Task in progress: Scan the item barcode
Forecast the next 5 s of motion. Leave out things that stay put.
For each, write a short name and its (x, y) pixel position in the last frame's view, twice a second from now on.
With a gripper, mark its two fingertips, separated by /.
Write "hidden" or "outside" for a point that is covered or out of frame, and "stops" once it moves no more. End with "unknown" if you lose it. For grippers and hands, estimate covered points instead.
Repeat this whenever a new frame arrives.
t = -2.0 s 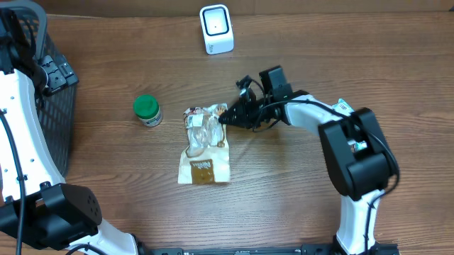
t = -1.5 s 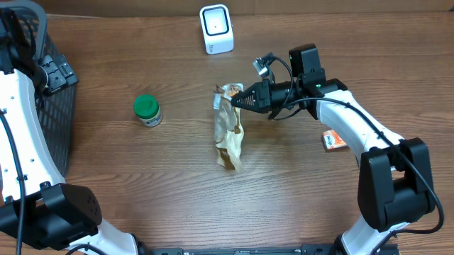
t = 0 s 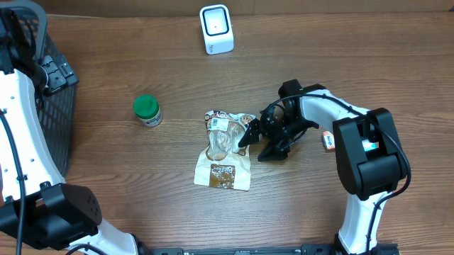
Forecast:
beige and brown snack pouch: (225, 150) (219, 146) (213, 141) (211, 138) (217, 135) (218, 134) (217, 133) (217, 126) (217, 116) (216, 107) (234, 50)
robot's right gripper: (241, 149)/(260, 160) (224, 159)/(239, 167) (227, 149)/(228, 149) (234, 131)/(240, 130) (234, 135)/(259, 130) (222, 148)/(251, 143) (225, 144)/(234, 143) (233, 144)/(234, 144) (231, 122)/(232, 122) (235, 115)/(235, 114) (250, 60)/(250, 60)

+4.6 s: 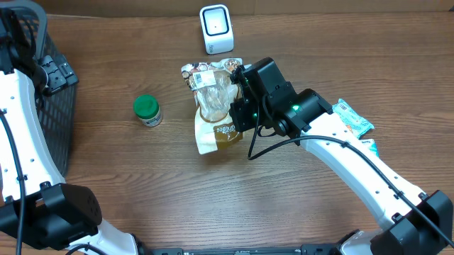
beige and brown snack pouch: (216, 105) (242, 35) (248, 16) (247, 10) (245, 5) (247, 4) (249, 5) (252, 5) (268, 3) (310, 22) (337, 52)
robot's right gripper: (235, 112)/(236, 112) (255, 45)/(255, 45) (253, 20)/(254, 20) (262, 8)/(262, 8) (243, 8)/(243, 8) (245, 10)/(245, 10) (249, 12)/(249, 12) (252, 14)/(252, 14) (258, 6)/(258, 5) (324, 23)/(324, 23) (383, 79)/(383, 79)

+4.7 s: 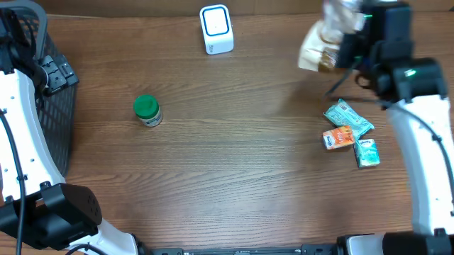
beige and brown snack pouch: (332, 35) (341, 62) (350, 90) (357, 111) stops
small jar with green lid: (148, 110) (148, 110) (148, 110) (148, 110) (148, 110) (147, 110) (146, 110) (145, 111) (144, 111) (155, 106) (174, 100)
robot's right gripper: (356, 46)/(356, 46) (379, 100)/(379, 100) (365, 105)/(381, 121) (300, 74)/(320, 82) (163, 94)/(192, 86) (139, 111)/(166, 91) (140, 126)/(162, 102) (136, 126)/(156, 102) (140, 119)/(155, 103) (144, 120)/(157, 105) (177, 109)/(193, 99)

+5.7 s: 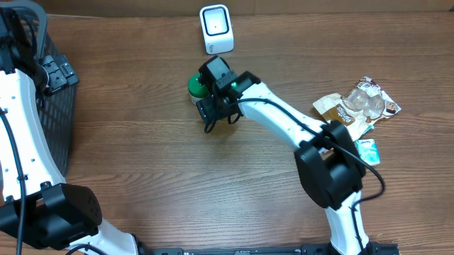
small jar with green lid: (201, 90) (201, 90) (201, 90) (201, 90) (201, 90) (200, 90) (200, 91) (202, 92) (208, 88) (229, 73) (226, 76)
robot's right gripper: (205, 115)/(226, 105) (190, 95)/(205, 64) (185, 94)/(198, 64) (190, 90)/(204, 68) (188, 91)/(202, 72) (190, 95)/(205, 77) (194, 93)/(207, 80) (194, 99)/(209, 89) (199, 87)/(215, 85) (226, 65)/(235, 73) (217, 73)/(232, 75)

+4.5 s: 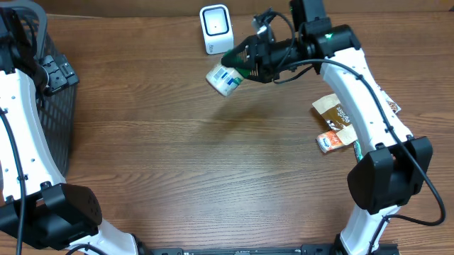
small jar with green lid: (229, 73) (226, 76) (215, 56) (220, 7) (220, 5) (214, 8) (216, 9) (230, 10) (246, 18) (262, 25) (278, 46)
robot's right gripper: (226, 65)/(235, 73) (217, 73)/(232, 75) (204, 56)/(226, 46) outside (214, 10)/outside (200, 20)/(214, 4) (211, 17)/(225, 1) (215, 17)/(228, 1) (208, 20)/(222, 4) (218, 23)/(238, 9) (295, 68)/(320, 72)

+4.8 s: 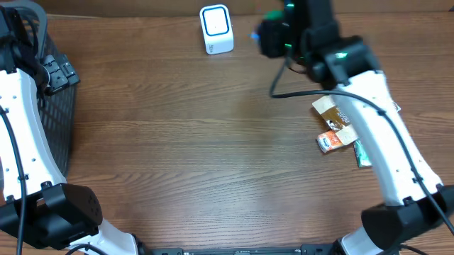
small jar with green lid: (271, 30) (289, 71) (308, 112) (309, 116) stops
robot's right gripper: (268, 38)/(293, 36) (305, 88)/(327, 93) (303, 105)/(323, 109) (301, 109)/(332, 115) (317, 86)/(357, 95) (353, 129)/(399, 139) (354, 163)/(402, 173) (351, 115)/(398, 120) (328, 131)/(367, 126) (316, 145)/(351, 140) (315, 145)/(351, 140)

